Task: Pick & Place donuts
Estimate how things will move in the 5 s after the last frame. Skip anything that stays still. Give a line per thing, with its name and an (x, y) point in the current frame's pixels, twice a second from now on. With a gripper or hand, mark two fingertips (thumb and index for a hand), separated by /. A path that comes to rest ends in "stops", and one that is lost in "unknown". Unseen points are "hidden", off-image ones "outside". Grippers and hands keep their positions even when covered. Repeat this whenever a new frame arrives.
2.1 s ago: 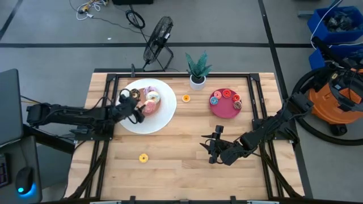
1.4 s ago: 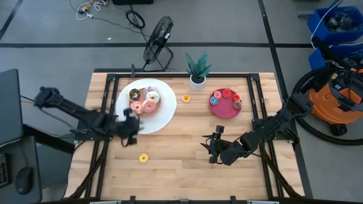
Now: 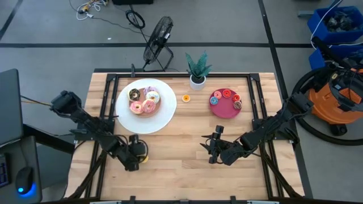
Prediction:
small yellow donut: (144, 158) (161, 147) (174, 138) hidden hidden hidden hidden hidden hidden (225, 103) (225, 103)
robot's left gripper: (144, 151)/(144, 156) (160, 144)/(160, 145) (177, 134)/(178, 135) (178, 133)/(178, 134) (178, 134)/(179, 135) (176, 130)/(179, 139) stops
robot's right gripper: (200, 144)/(202, 137) (195, 152)/(196, 145) (185, 147)/(186, 140) (181, 140)/(182, 133) (182, 137)/(182, 137) (216, 115)/(216, 115) (221, 108)/(221, 108) (223, 104)/(223, 104) (223, 104)/(223, 104) (223, 103)/(226, 101) (221, 101)/(226, 96)

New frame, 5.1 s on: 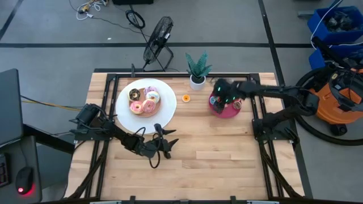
small orange donut: (186, 98) (186, 98) (186, 98) hidden hidden (193, 121) (195, 129) (197, 134) (206, 132) hidden hidden
robot's left gripper: (176, 130)/(178, 138) (182, 116)/(183, 122) (188, 101)/(189, 108) (187, 97)/(188, 101) (186, 99)/(186, 99) (191, 115)/(191, 115) (196, 136)/(196, 136) (196, 136)/(196, 136) (195, 127)/(194, 130) (184, 113)/(184, 116) (180, 115)/(180, 116)
robot's right gripper: (216, 105)/(220, 99) (207, 133)/(208, 128) (207, 137)/(208, 131) (206, 137)/(208, 132) (206, 137)/(208, 132) (208, 142)/(209, 136) (204, 141)/(205, 133) (196, 140)/(196, 135) (204, 134)/(204, 134) (221, 112)/(221, 112) (220, 108)/(220, 108)

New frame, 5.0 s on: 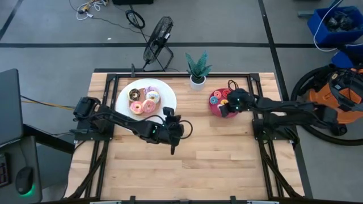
robot's left gripper: (180, 115)/(180, 116) (176, 113)/(176, 113) (176, 113)/(176, 113) (176, 113)/(176, 113) (174, 112)/(175, 113) (174, 112)/(174, 112) (174, 112)/(175, 112) (173, 112)/(173, 112) (164, 112)/(164, 112) (170, 115)/(170, 115) (150, 111)/(150, 111)
robot's right gripper: (220, 108)/(220, 108) (220, 110)/(220, 110) (219, 110)/(223, 108) (226, 107)/(232, 103) (222, 111)/(226, 108) (227, 105)/(231, 103) (226, 110)/(226, 110) (228, 105)/(228, 105) (214, 124)/(214, 124) (214, 131)/(214, 131) (223, 127)/(223, 126)

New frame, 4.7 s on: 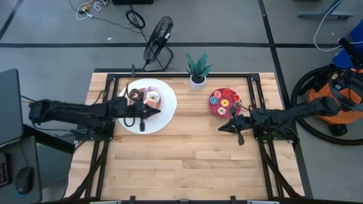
robot's left gripper: (161, 111)/(161, 112) (146, 111)/(146, 111) (142, 112)/(142, 113) (143, 113)/(143, 113) (143, 117)/(143, 117) (142, 112)/(142, 112) (141, 115)/(141, 115) stops
robot's right gripper: (218, 130)/(218, 130) (225, 125)/(225, 125) (228, 125)/(228, 125) (229, 126)/(229, 125) (228, 125)/(228, 125) (228, 125)/(228, 125) (228, 125)/(228, 125) (228, 125)/(228, 125) (228, 125)/(228, 125) (228, 125)/(228, 125) (227, 118)/(227, 117)

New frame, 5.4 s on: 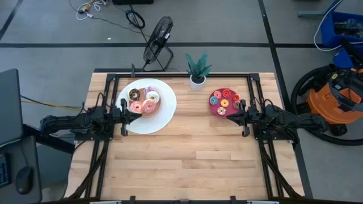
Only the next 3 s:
human hand: outside outside (1, 202)/(5, 192) (8, 188)/(16, 177) (10, 184)/(19, 173) stops

